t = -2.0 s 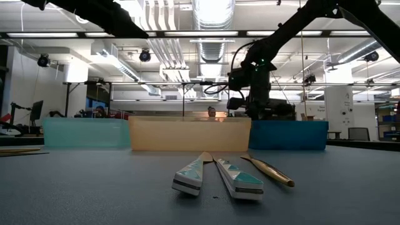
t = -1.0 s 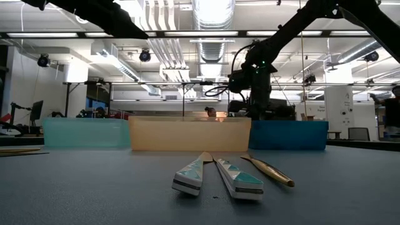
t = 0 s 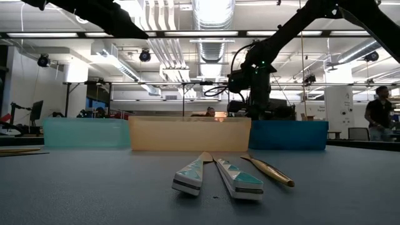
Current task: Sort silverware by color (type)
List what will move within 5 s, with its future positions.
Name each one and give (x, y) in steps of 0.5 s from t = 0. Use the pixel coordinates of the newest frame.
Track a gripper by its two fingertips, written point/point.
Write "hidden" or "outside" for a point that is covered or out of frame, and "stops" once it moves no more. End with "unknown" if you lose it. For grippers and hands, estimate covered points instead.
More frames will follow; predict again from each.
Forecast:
robot's left gripper: (146, 35)/(146, 36) (143, 38)/(144, 39) (121, 30)/(121, 30) (116, 23)/(117, 22) (117, 23)/(117, 22) (125, 17)/(125, 16) (138, 17)/(138, 17) (143, 37)/(144, 36) (134, 57)/(134, 55) (108, 69)/(109, 67) (70, 87)/(71, 85)
robot's right gripper: (257, 137)/(258, 138) (258, 148)/(259, 148) (258, 148)/(259, 148) (258, 148)/(259, 148) (253, 145)/(261, 146) (250, 119)/(258, 120) (251, 92)/(256, 92) (239, 80)/(241, 81) (236, 77)/(237, 78) stops

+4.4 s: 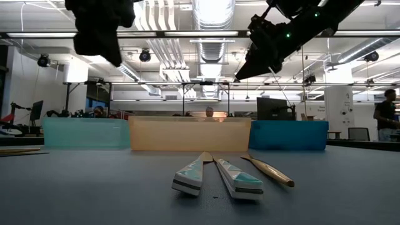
gold table knife: (14, 151) (14, 151) (14, 151) (14, 151) (14, 151) (14, 151) (15, 151) (16, 151) (25, 139) (38, 113) (123, 34)
robot's left gripper: (117, 65)/(118, 63) (79, 82)/(80, 81) (50, 103)/(50, 103) (30, 123)/(31, 123) (29, 133)/(31, 134) (23, 146)/(26, 149) (24, 152)/(26, 154) (31, 153)/(31, 153) (45, 144)/(45, 144) (69, 113)/(69, 113) (149, 11)/(149, 11)

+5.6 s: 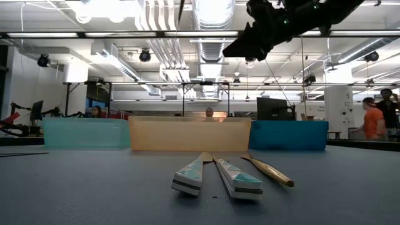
gold table knife: (181, 9) (196, 30) (199, 35) (205, 38) (208, 41) (213, 44) (221, 47) (226, 46) stops
robot's left gripper: outside outside outside outside outside outside (201, 3)/outside outside outside stops
robot's right gripper: (222, 54)/(223, 55) (219, 33)/(218, 36) (207, 27)/(206, 37) (200, 24)/(200, 33) (200, 32)/(201, 33) (202, 37)/(202, 37) (215, 48)/(215, 48) (215, 36)/(215, 36) stops

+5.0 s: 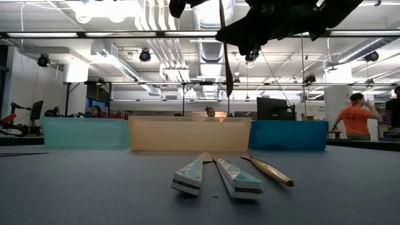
gold table knife: (225, 46) (204, 45) (161, 48) (132, 56) (124, 72) (116, 90) (124, 96) (121, 102) (115, 110) (111, 114) (109, 117)
robot's left gripper: outside outside (170, 8)/(170, 8) (150, 31)/(150, 31) (145, 54)/(145, 54) (140, 73)/(140, 73) (145, 70)/(145, 70) (138, 79)/(138, 79) (134, 92)/(134, 92) (133, 98)/(133, 99) (133, 100)/(133, 100)
robot's right gripper: (216, 34)/(215, 37) (220, 26)/(217, 35) (222, 29)/(219, 38) (222, 31)/(219, 39) (223, 34)/(220, 42) (222, 37)/(220, 44) (223, 40)/(221, 46) (222, 41)/(221, 48) (218, 55)/(219, 58) stops

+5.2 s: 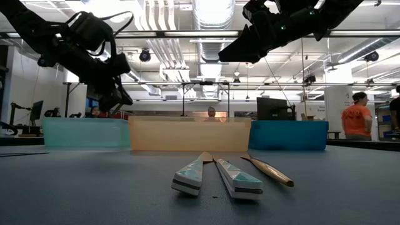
robot's left gripper: (131, 101)/(132, 102) (129, 104)/(129, 107) (129, 103)/(130, 108) (125, 104)/(129, 108) (118, 107)/(122, 109) (101, 107)/(107, 108) (104, 101)/(113, 100) (99, 112)/(107, 113) (98, 125)/(104, 127) (96, 127)/(102, 129) (121, 97)/(126, 98)

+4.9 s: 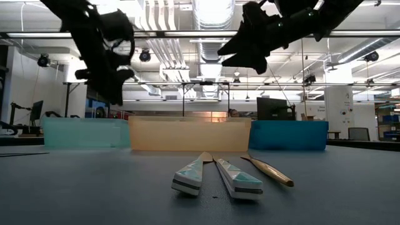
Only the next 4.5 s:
thin metal knife: (16, 154) (16, 154) (16, 154) (16, 154) (17, 155) (20, 156) (24, 158) (46, 128) (82, 77) (118, 27)
robot's left gripper: (114, 104)/(119, 105) (131, 80)/(134, 80) (95, 93)/(95, 84) outside outside outside outside outside (79, 67)/(79, 67) outside
robot's right gripper: (217, 54)/(221, 64) (217, 24)/(221, 45) (240, 54)/(247, 71) (259, 79)/(264, 91) (260, 83)/(264, 95) (255, 81)/(260, 93) (245, 73)/(250, 84) (247, 64)/(252, 76) (233, 30)/(234, 47) outside/(205, 3)

